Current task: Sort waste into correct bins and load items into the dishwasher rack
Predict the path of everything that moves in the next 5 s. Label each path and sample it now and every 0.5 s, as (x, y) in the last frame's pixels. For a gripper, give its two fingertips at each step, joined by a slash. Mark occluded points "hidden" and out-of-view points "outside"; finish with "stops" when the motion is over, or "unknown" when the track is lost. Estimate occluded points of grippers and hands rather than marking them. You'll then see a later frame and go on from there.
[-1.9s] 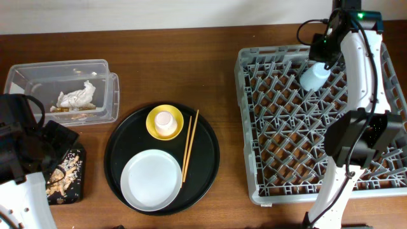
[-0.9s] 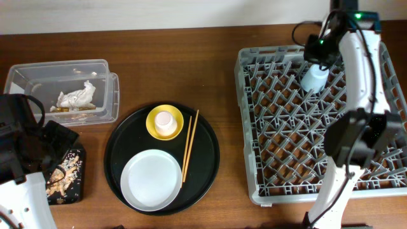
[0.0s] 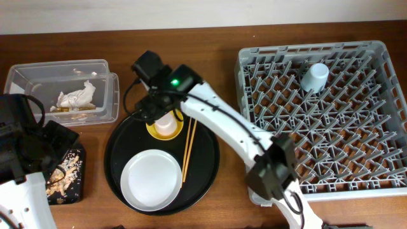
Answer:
pink cup: (165, 123) (165, 123) (165, 124) (162, 121) (162, 121) (163, 121) (162, 122) (162, 122) (167, 116) (245, 67) (301, 67)
robot's right gripper: (147, 113)/(172, 95) (152, 122)/(171, 110) (155, 132)/(173, 119) (152, 111)/(168, 101) (147, 113)/(170, 100) (150, 123)/(170, 111) (153, 125)/(170, 114) (150, 123)/(169, 112) (155, 121)/(172, 111) (244, 53)/(266, 52) (302, 63)/(324, 67)

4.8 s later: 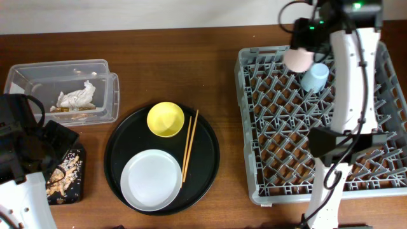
pink cup: (298, 58) (305, 80) (294, 94) (291, 97) (291, 97) (291, 97) (291, 97) hidden hidden (291, 97) (291, 97)
yellow bowl: (165, 120) (165, 120) (165, 120) (165, 120) (165, 120) (165, 120) (166, 114) (233, 77) (268, 88) (284, 109) (277, 113)
robot's right gripper: (295, 45)/(317, 49) (300, 75)/(321, 78) (293, 75)/(321, 79) (264, 73)/(289, 76) (151, 108)/(171, 96) (137, 133)/(152, 122) (151, 128)/(151, 128) (214, 74)/(214, 74) (279, 92)/(279, 92) (283, 103)/(283, 103) (278, 106)/(278, 106)

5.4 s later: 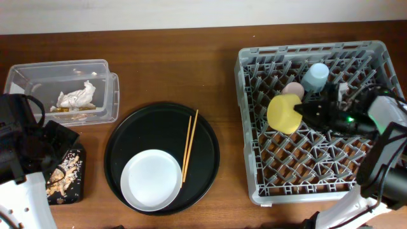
wooden chopstick: (191, 146) (191, 146) (191, 146) (191, 146) (191, 146) (191, 146) (191, 146) (190, 146) (195, 149) (226, 131) (256, 116)
robot's right gripper: (296, 107)/(294, 110) (333, 106)/(332, 112) (327, 102)/(328, 103) (288, 114)/(288, 114) (293, 111)/(293, 111) (273, 104)/(279, 105) (192, 122)/(220, 120) (188, 134)/(199, 134) (194, 138)/(194, 138) (251, 94)/(251, 94) (244, 99)/(260, 96)

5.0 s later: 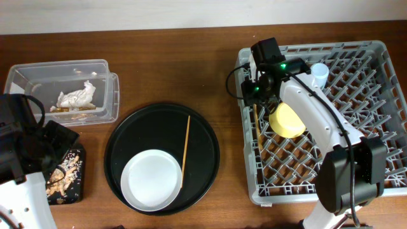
wooden chopstick: (185, 151) (185, 151) (184, 151) (189, 154) (214, 143) (255, 118) (261, 119) (258, 124) stops
robot's right gripper: (245, 98)/(261, 96) (196, 117)/(210, 114) (182, 135)/(194, 134) (185, 136)/(191, 135) (207, 108)/(207, 108) (261, 90)/(261, 90) (249, 103)/(264, 101) (269, 84)/(303, 86) (242, 104)/(258, 103) (173, 143)/(187, 139) (168, 164)/(180, 161)

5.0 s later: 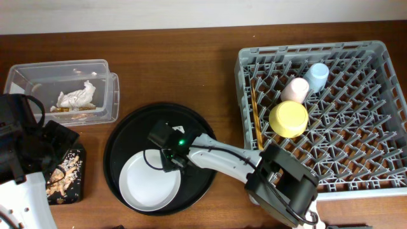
white plate: (150, 180) (175, 144) (244, 68) (273, 65) (264, 69) (257, 73) stops
robot's right gripper: (168, 164)/(180, 161) (188, 157)/(188, 157) (280, 69)/(280, 69) (303, 64)/(303, 64) (279, 71)/(285, 71) (257, 62)/(295, 64) (274, 116)/(316, 119) (290, 172)/(331, 172) (275, 158)/(313, 156) (277, 149)/(308, 143) (284, 138)/(314, 135)

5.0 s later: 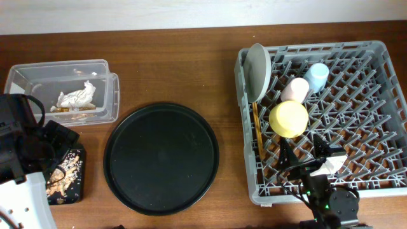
robot's left gripper: (44, 177)/(67, 139) (44, 177)/(67, 139) (44, 177)/(67, 139) (44, 177)/(67, 139) (44, 177)/(67, 139) (44, 177)/(67, 139) (44, 178)/(68, 140) (63, 172)/(84, 138) (100, 166)/(121, 144) (98, 161)/(119, 143) (95, 152)/(122, 140)

